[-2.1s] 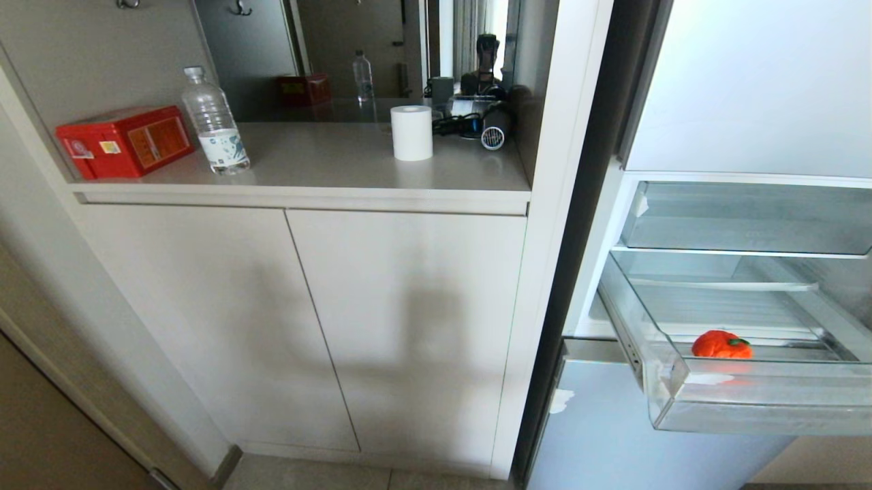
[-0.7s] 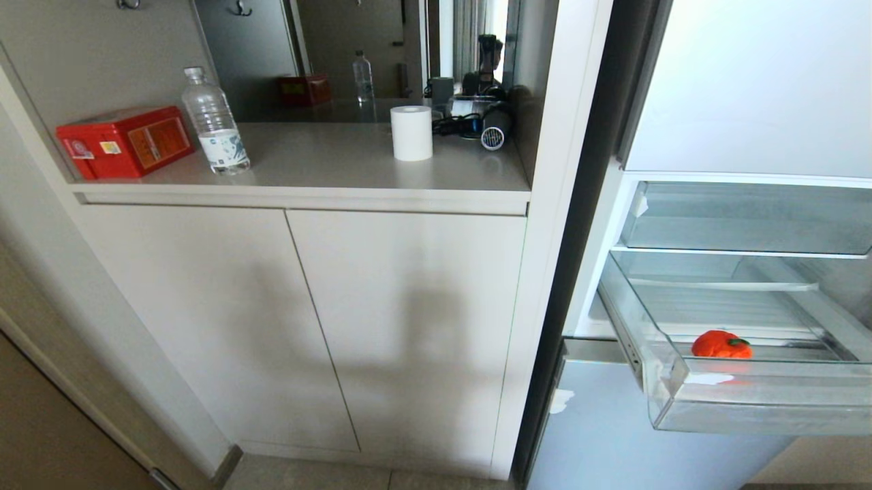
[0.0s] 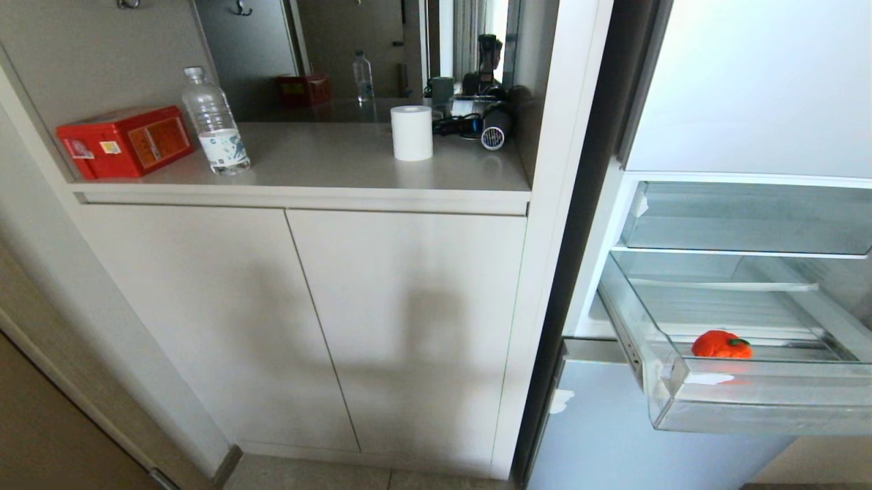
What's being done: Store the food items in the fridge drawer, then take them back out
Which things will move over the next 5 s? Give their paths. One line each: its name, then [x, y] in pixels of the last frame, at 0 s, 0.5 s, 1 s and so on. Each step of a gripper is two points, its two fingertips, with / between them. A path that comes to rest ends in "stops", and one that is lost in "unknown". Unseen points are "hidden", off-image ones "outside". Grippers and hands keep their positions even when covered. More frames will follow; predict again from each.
right gripper: outside outside outside outside outside outside [766, 290]/[771, 287] [734, 296]/[752, 292] [698, 304]/[729, 298] [686, 324]/[737, 319] [681, 340]/[736, 334]

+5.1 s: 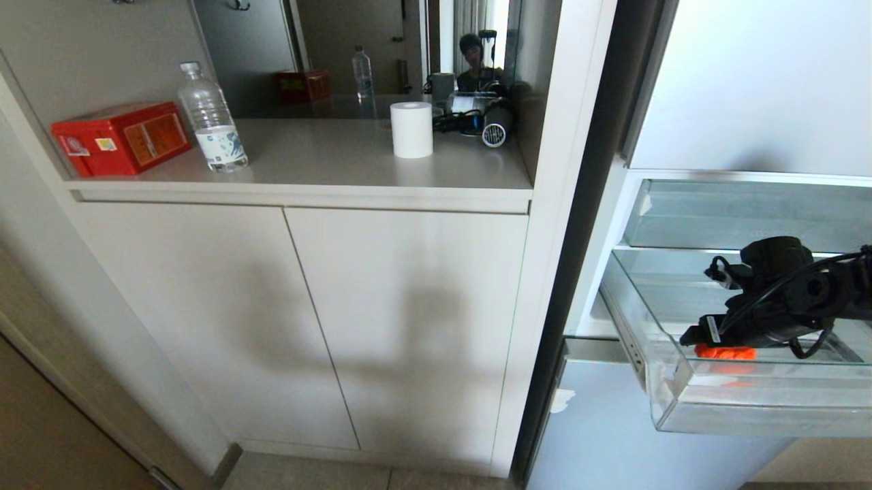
orange toy pumpkin: [723, 348] [723, 348] [723, 347] [736, 335] hidden hidden hidden hidden hidden hidden hidden
right gripper: [680, 342]/[736, 336] [680, 344]/[735, 340] [687, 342]/[733, 338] [698, 324]/[744, 321] outside outside outside outside outside outside outside

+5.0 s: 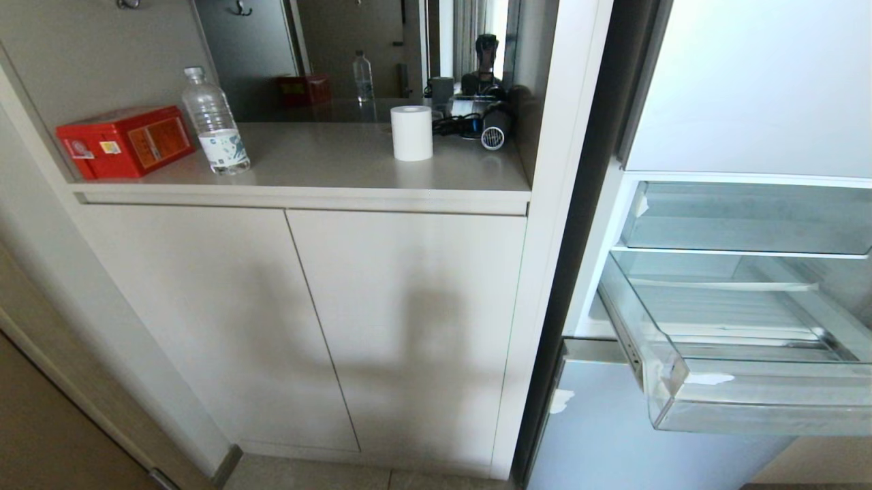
right gripper: outside outside outside outside outside outside outside outside outside [826, 467]/[831, 464] [762, 426]/[767, 423]

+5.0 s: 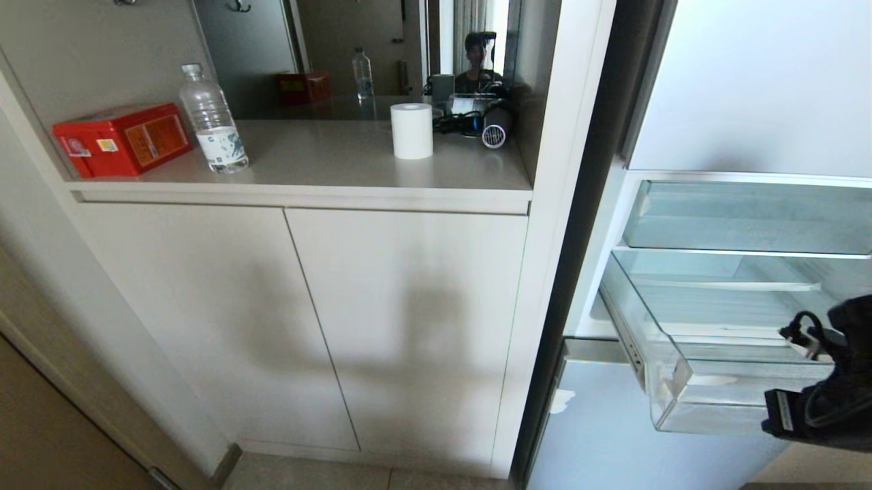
clear plastic fridge drawer: [756, 343] [745, 309] [737, 296] [730, 287] [728, 284] [728, 284] [728, 284] [728, 284] [728, 284] [714, 281] [682, 276]
silver fridge door: hidden [860, 351] [860, 351] [860, 351] [860, 351] [860, 351] [860, 351] [860, 351] [860, 351] [854, 340] [839, 322]
right gripper: [762, 426]/[767, 423] [699, 364]/[705, 361] [676, 330]/[682, 327] [664, 304]/[669, 301] [667, 311]/[673, 309] [738, 341]/[744, 338] outside outside outside outside outside

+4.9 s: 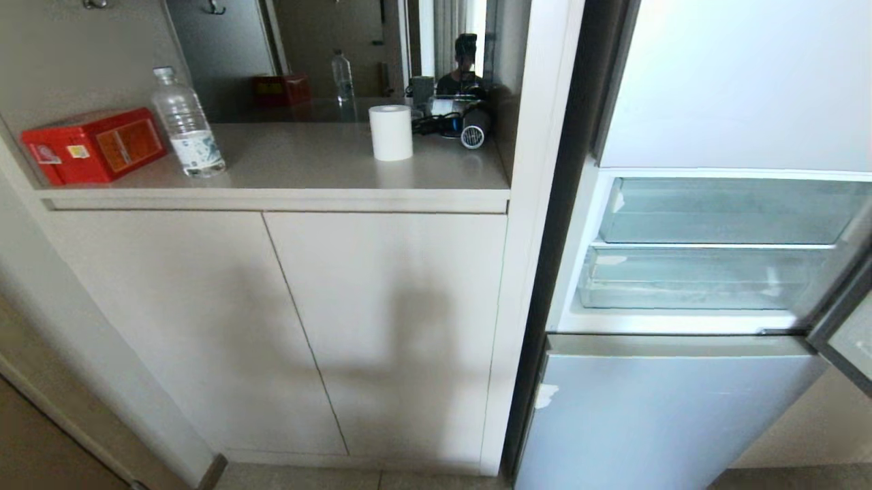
clear plastic fridge drawer: [699, 278] [575, 263] [451, 248] [424, 247] stops
silver fridge door: [847, 327] [783, 294] [719, 260] [701, 254] stops

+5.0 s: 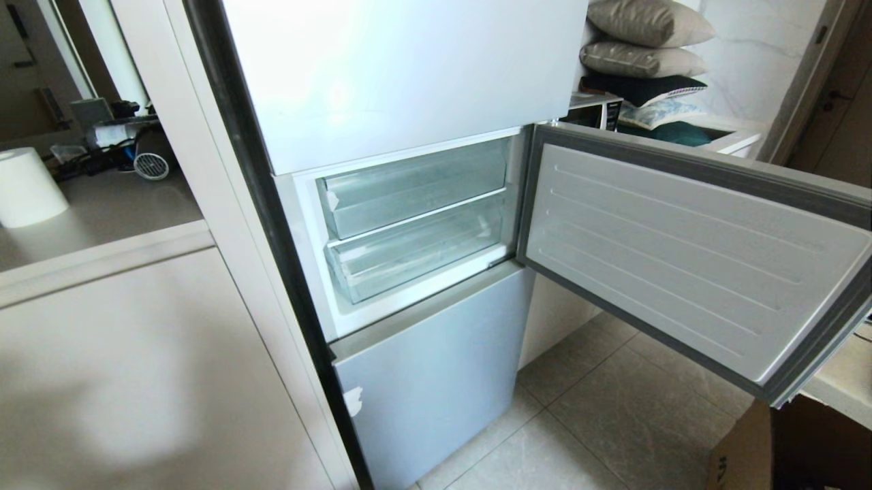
silver fridge door: [696, 253] [665, 268] [633, 284] [598, 297] [517, 287] [460, 267] [426, 248] [419, 235] stops
right gripper: outside outside outside [691, 321]/[695, 315] [555, 290]/[559, 286] [462, 271]/[466, 266] [431, 245]/[435, 242] [425, 253]/[430, 250] [489, 269]/[493, 265] outside outside

